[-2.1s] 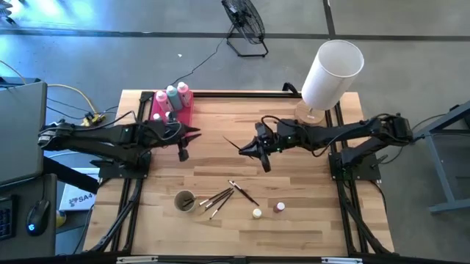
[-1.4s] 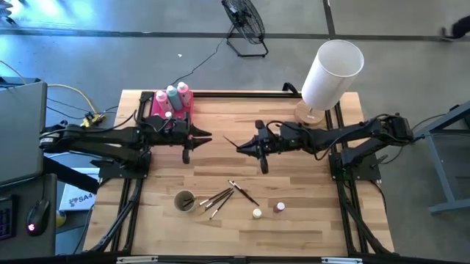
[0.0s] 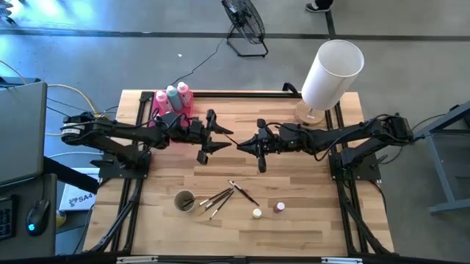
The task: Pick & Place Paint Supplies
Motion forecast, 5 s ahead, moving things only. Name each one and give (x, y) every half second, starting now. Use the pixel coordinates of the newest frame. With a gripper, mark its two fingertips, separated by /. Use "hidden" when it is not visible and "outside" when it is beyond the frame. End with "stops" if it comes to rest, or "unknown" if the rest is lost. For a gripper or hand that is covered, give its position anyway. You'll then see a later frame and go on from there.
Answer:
thin dark paintbrush: (237, 144) (237, 144) (237, 144) (225, 141) (198, 141) (182, 149) (176, 158) (175, 171) (180, 187) (183, 193) (184, 195)
robot's left gripper: (234, 134)/(232, 144) (233, 138)/(233, 139) (233, 140)/(233, 140) (228, 136)/(228, 136) (194, 131)/(194, 131) (180, 144)/(180, 144) (176, 149)/(176, 150) (178, 167)/(177, 167) (180, 186)/(180, 186) (189, 195)/(189, 195) (190, 195)/(189, 197)
robot's right gripper: (238, 147)/(238, 147) (238, 146)/(238, 146) (238, 147)/(238, 144) (248, 152)/(248, 142) (260, 149)/(260, 140) (260, 146)/(261, 138) stops

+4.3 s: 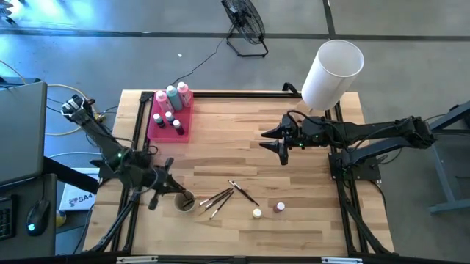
robot's left gripper: (186, 192)/(186, 192) (190, 195)/(189, 197) (190, 193)/(189, 197) (187, 184)/(185, 192) (182, 157)/(182, 164) (179, 145)/(181, 152) (177, 142)/(180, 149) (180, 153)/(181, 161) (181, 166)/(180, 174) stops
robot's right gripper: (260, 143)/(261, 136) (260, 143)/(261, 136) (260, 145)/(261, 138) (260, 147)/(261, 140) (264, 153)/(263, 145) (263, 143)/(263, 135) (265, 135)/(265, 133) stops

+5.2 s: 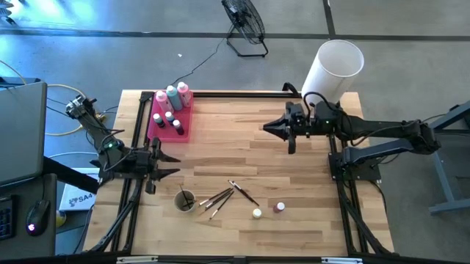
robot's right gripper: (263, 128)/(263, 127) (263, 127)/(264, 126) (254, 134)/(254, 134) (237, 149)/(237, 149) (237, 171)/(237, 171) (231, 179)/(231, 179) (231, 181)/(231, 180) (230, 177)/(230, 177) (234, 174)/(234, 174) (236, 188)/(237, 186) (242, 193)/(242, 193)

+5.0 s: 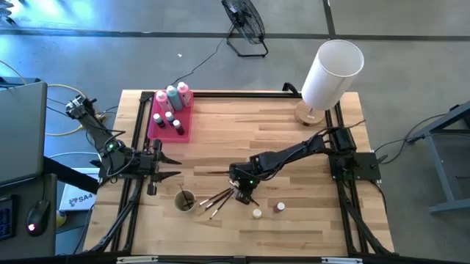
black-handled paintbrush: (245, 194) (245, 194) (245, 194) (249, 188) (252, 183) stops
robot's right gripper: (242, 193)/(242, 193) (244, 199)/(244, 199) (247, 197)/(247, 197) (246, 192)/(246, 192) (244, 187)/(244, 187) (238, 182)/(238, 182) (236, 173)/(236, 173) stops

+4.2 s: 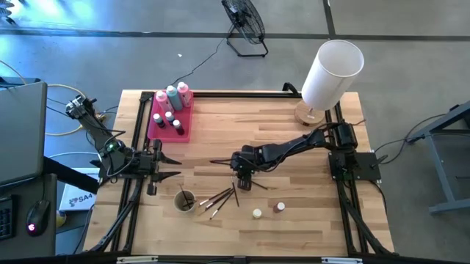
black-handled paintbrush: (252, 182) (252, 182) (252, 182) (253, 182) (253, 183) (246, 172) (234, 159) (226, 156) stops
robot's left gripper: (182, 165)/(181, 173) (182, 165)/(181, 173) (182, 165)/(181, 173) (182, 165)/(181, 173) (182, 165)/(181, 173) (182, 165)/(181, 173) (183, 162)/(182, 170) (198, 154)/(199, 161) (221, 154)/(220, 161) (230, 153)/(228, 161) (235, 154)/(234, 161)
robot's right gripper: (237, 175)/(238, 170) (236, 176)/(237, 170) (237, 176)/(238, 171) (237, 175)/(237, 175) (236, 177)/(236, 177) (229, 167)/(229, 167) (221, 148)/(221, 148) (218, 150)/(218, 150) stops

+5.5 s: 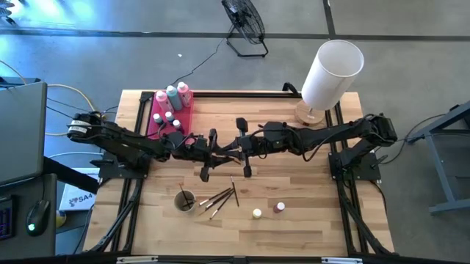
black-handled paintbrush: (226, 158) (227, 157) (225, 157) (209, 157) (184, 166) (179, 182) (181, 191) (183, 198) stops
robot's left gripper: (235, 156)/(234, 159) (235, 158)/(235, 159) (235, 157)/(234, 159) (215, 157)/(215, 158) (187, 167)/(186, 168) (183, 183)/(183, 184) (185, 190)/(184, 192) (190, 201)/(189, 202) stops
robot's right gripper: (219, 152)/(219, 152) (219, 151)/(219, 151) (220, 150)/(220, 142) (240, 152)/(240, 143) (247, 155)/(248, 147) stops

